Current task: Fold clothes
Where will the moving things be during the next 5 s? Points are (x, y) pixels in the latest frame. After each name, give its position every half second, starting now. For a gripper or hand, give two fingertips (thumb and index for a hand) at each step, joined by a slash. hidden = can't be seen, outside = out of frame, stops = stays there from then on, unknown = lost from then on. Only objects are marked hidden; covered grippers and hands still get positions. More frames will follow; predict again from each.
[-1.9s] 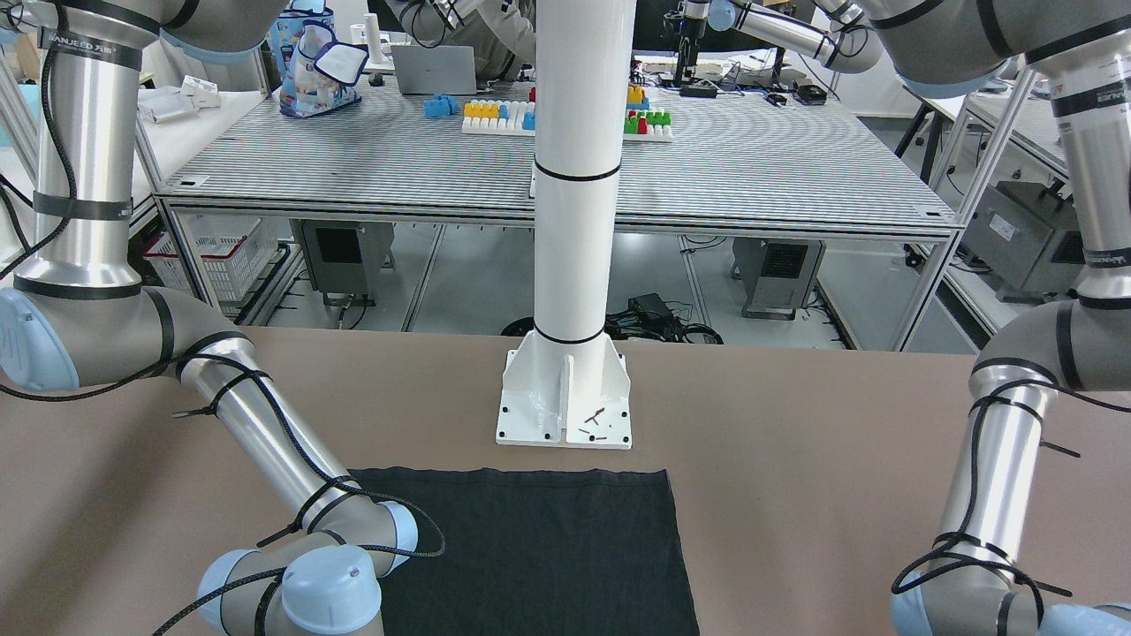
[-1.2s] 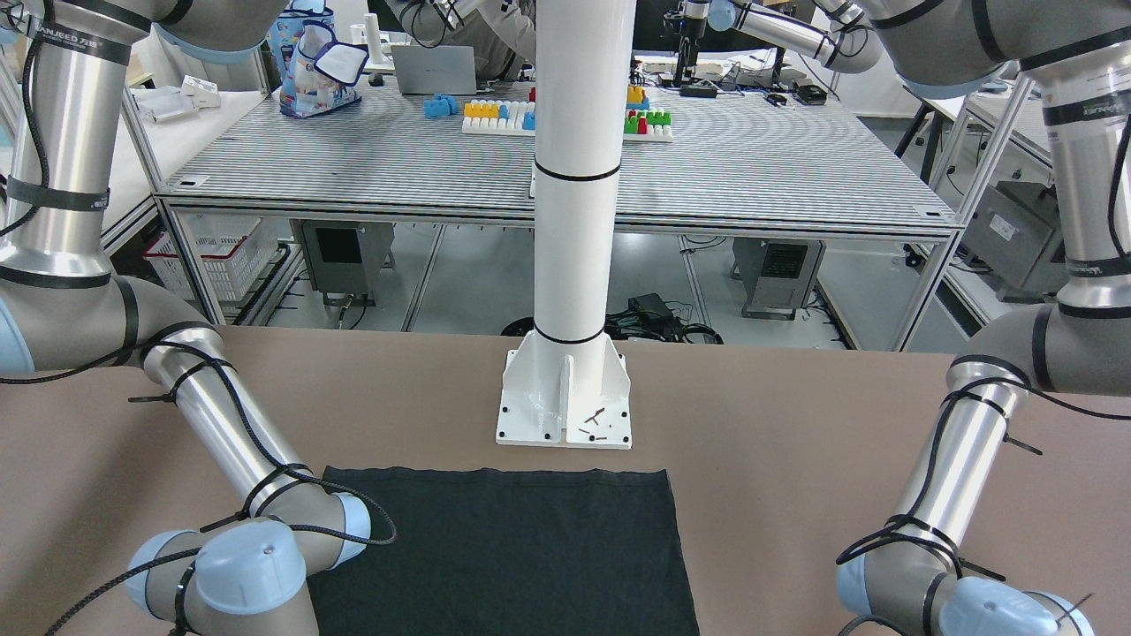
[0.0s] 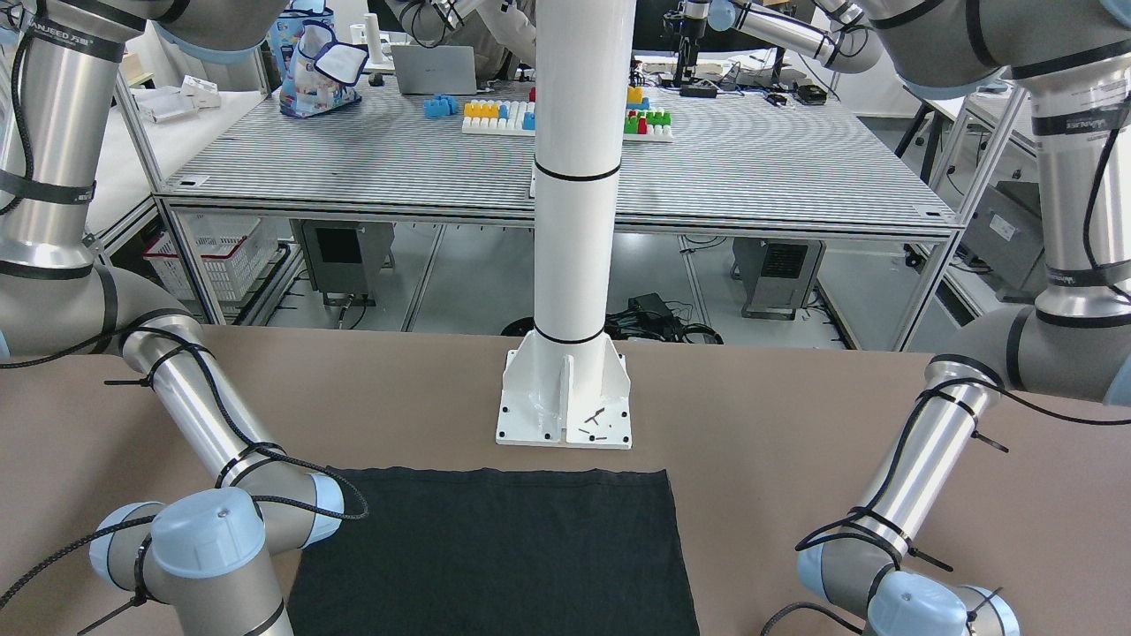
hand on the left: outside outside outside outside outside outside outside (535, 34)/(539, 42) (533, 42)/(535, 55) (528, 52)/(531, 66) (521, 63)/(528, 75)

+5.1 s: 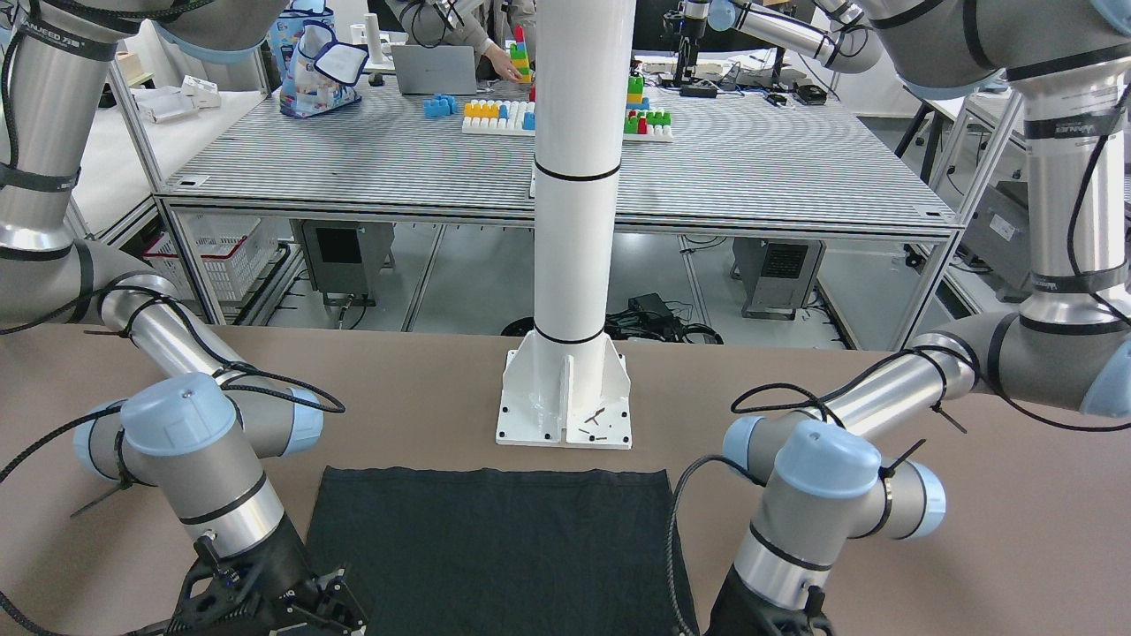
robot's left gripper: outside (770, 616)/(709, 612) (735, 588)/(681, 582) (725, 560)/(672, 552) (727, 554)/(674, 545) (733, 552)/(680, 542) (736, 552)/(683, 543) (738, 552)/(685, 543) (740, 551)/(687, 543) (734, 543)/(682, 534) (706, 505)/(658, 497)
robot's right gripper: (353, 614)/(282, 632) (324, 525)/(263, 539) (305, 474)/(255, 486) (339, 468)/(292, 481) (340, 480)/(297, 494) (359, 473)/(317, 487) (348, 469)/(306, 481) (350, 467)/(310, 478) (337, 475)/(331, 477) (341, 473)/(340, 473) (348, 470)/(347, 470)

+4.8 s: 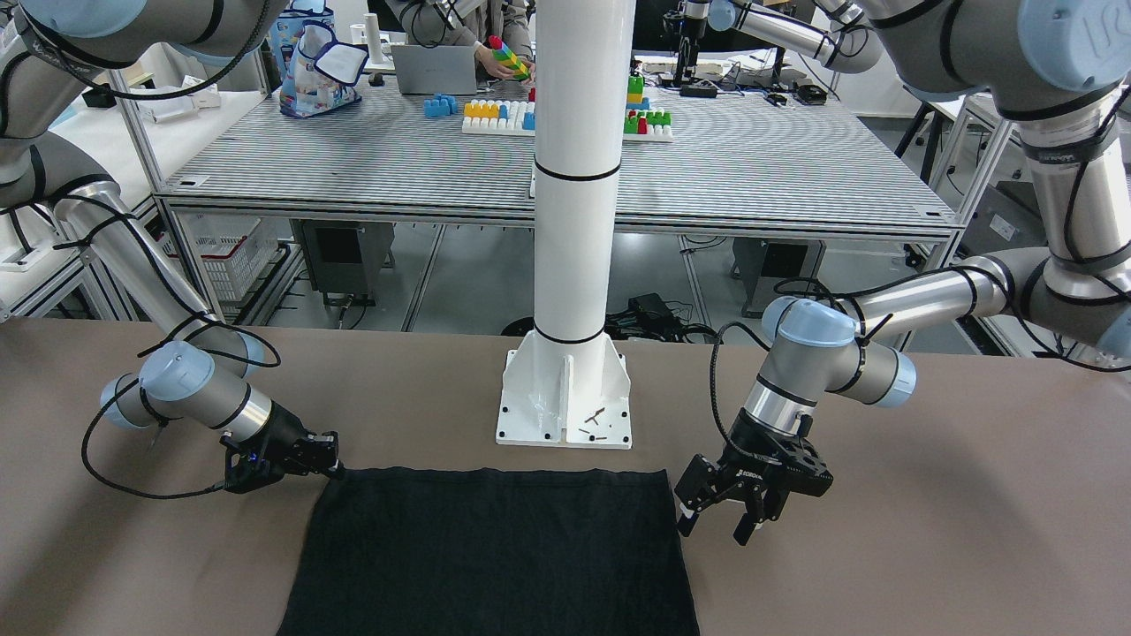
black T-shirt: (493, 558) (494, 558) (495, 558) (495, 558) (495, 558) (495, 558) (497, 554) (504, 537) (512, 521) (518, 505) (518, 494)
hand on the left: (505, 67)/(516, 76) (506, 69)/(515, 79) (507, 71)/(514, 81) (507, 71)/(514, 81) (507, 71)/(514, 81) (507, 71)/(514, 81) (508, 67)/(515, 76) (509, 52)/(517, 56) (511, 37)/(519, 36) (513, 25)/(521, 20) (514, 29)/(522, 23)
robot's left gripper: (723, 525)/(672, 517) (688, 483)/(642, 475) (674, 470)/(631, 462) (675, 475)/(632, 468) (672, 477)/(629, 470) (674, 481)/(631, 475) (653, 483)/(641, 482) (651, 474)/(650, 473) (685, 424)/(683, 424) (663, 356)/(662, 355) (662, 320)/(661, 320)
robot's right gripper: (345, 471)/(344, 472) (349, 469)/(349, 469) (351, 468)/(350, 468) (352, 468)/(351, 468) (351, 468)/(351, 469) (352, 468)/(351, 469) (351, 469)/(350, 469) (355, 464)/(354, 464) (380, 405)/(379, 406) (386, 331)/(385, 332) (370, 318)/(369, 318)

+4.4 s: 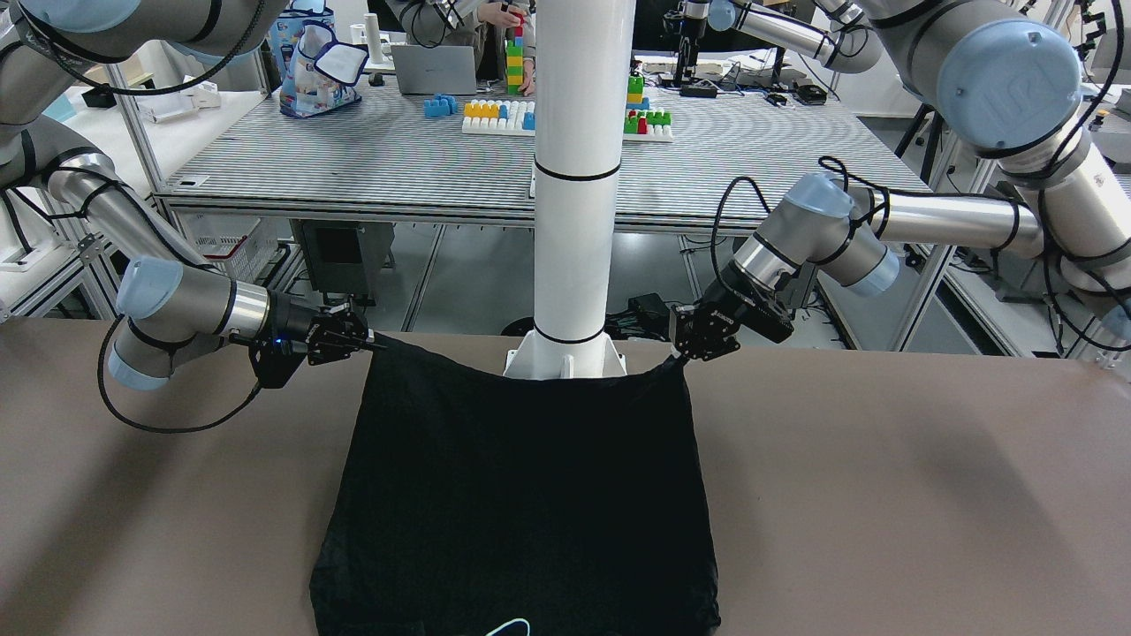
black T-shirt: (518, 507) (518, 496) (518, 487) (516, 501) (513, 526) (511, 551) (509, 569) (506, 586) (505, 595) stops
multicoloured block tower: (516, 58) (516, 57) (514, 54) (484, 31) (446, 65) (407, 98) (404, 107) (402, 115) stops
hand on the left: (512, 25)/(521, 19) (513, 28)/(522, 22) (511, 32)/(520, 26) (477, 35)/(485, 37) (439, 62)/(438, 65) (400, 88)/(391, 93) outside outside outside (477, 50)/(482, 62) (474, 73)/(471, 85)
hand on the right: (527, 81)/(525, 92) (526, 80)/(524, 91) (523, 76)/(521, 87) (510, 42)/(507, 54) (520, 62)/(520, 73) (530, 83)/(534, 92) stops
robot's left gripper: (666, 369)/(665, 369) (660, 318)/(659, 317) (665, 353)/(663, 352) (655, 387)/(654, 386) (693, 474)/(691, 473) (709, 506)/(708, 505) (714, 566)/(713, 565) (742, 619)/(740, 619) outside outside outside
robot's right gripper: (387, 341)/(386, 341) (372, 313)/(372, 314) (360, 364)/(360, 365) (344, 404)/(343, 405) (323, 434)/(323, 435) (297, 489)/(296, 490) (297, 533)/(296, 533) (256, 588)/(255, 589) (229, 624)/(228, 624) outside outside

